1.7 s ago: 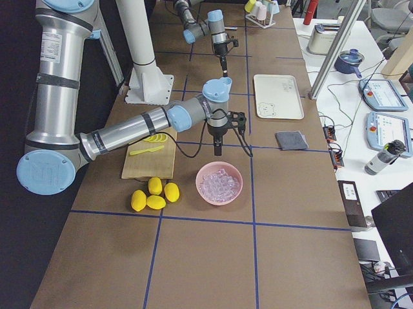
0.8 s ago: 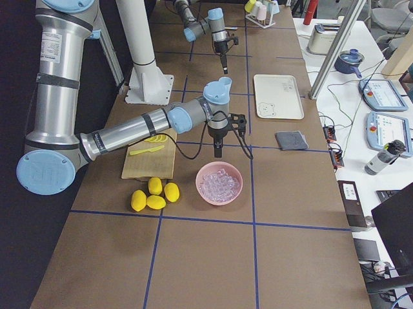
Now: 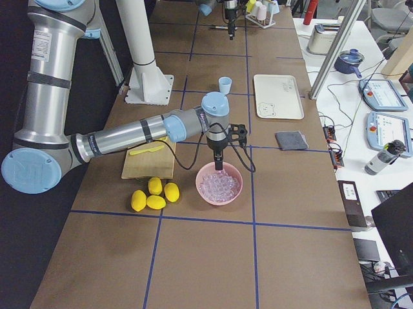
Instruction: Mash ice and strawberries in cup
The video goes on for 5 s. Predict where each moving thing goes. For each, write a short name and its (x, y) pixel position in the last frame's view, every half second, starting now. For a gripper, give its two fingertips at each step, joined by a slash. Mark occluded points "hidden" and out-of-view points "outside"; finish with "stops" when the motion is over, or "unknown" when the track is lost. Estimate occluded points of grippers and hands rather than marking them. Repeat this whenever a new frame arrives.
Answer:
robot's left gripper: (234, 40)/(232, 43) (233, 23)/(231, 27) (231, 23)/(230, 28) (234, 25)/(233, 29) (233, 25)/(233, 29) (231, 26)/(231, 30) stops
robot's right gripper: (219, 149)/(220, 167) (218, 164)/(220, 183) stops

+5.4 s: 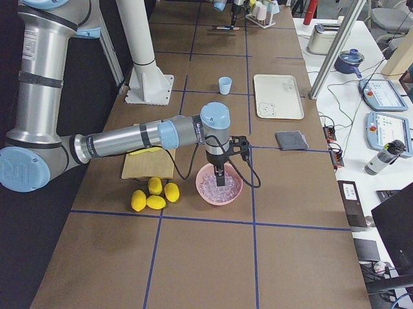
metal muddler with black tip: (225, 28) (226, 25) (225, 36) (224, 49) (224, 58) (229, 61) (230, 64) (228, 67) (227, 69) (226, 70) (225, 63)
robot's left gripper: (232, 29)/(232, 30) (234, 25)/(233, 26) (229, 35)/(226, 35) (229, 46)/(226, 47) (231, 50)/(227, 51) (236, 53)/(232, 55) (234, 56)/(230, 58) (232, 61)/(229, 63) (230, 64)/(226, 66) (230, 64)/(226, 66) (229, 56)/(225, 58)

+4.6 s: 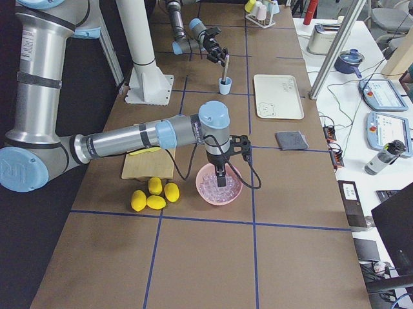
metal muddler with black tip: (225, 71) (225, 61) (225, 51) (226, 42) (228, 33) (227, 28) (224, 28) (221, 28) stops
robot's left gripper: (230, 63)/(226, 65) (229, 54)/(225, 56) (230, 45)/(226, 47) (240, 43)/(237, 45) (240, 33)/(239, 35) (233, 26)/(232, 29) (229, 29)/(228, 32) stops

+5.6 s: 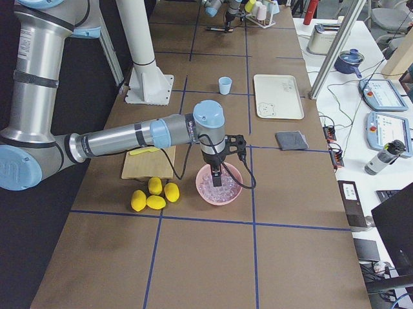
robot's left gripper: (226, 27)/(226, 33) (229, 23)/(229, 30) (236, 5)/(235, 11) outside outside outside outside outside stops
robot's right gripper: (217, 164)/(218, 185) (216, 165)/(218, 186) (212, 171)/(215, 192) (208, 187)/(212, 208) (207, 191)/(210, 214) (207, 193)/(209, 215) (203, 196)/(204, 218) stops

